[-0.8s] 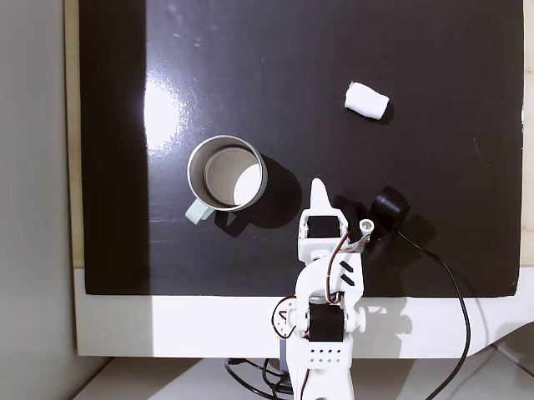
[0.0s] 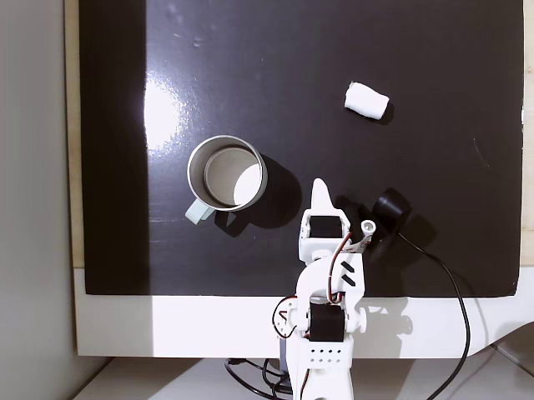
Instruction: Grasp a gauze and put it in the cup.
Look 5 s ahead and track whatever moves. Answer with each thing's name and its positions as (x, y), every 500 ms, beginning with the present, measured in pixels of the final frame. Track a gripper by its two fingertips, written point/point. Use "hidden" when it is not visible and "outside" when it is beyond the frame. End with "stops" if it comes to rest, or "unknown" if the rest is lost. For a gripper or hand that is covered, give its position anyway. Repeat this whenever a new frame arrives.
gripper: (322, 180)/(322, 180) (332, 179)/(332, 179) (364, 146)/(364, 146) (368, 134)/(379, 120) (366, 122)/(383, 91) (364, 115)/(380, 84) (362, 119)/(374, 95) (362, 119)/(365, 114) (360, 114)/(363, 108) (312, 125)/(313, 117) (242, 162)/(241, 155)

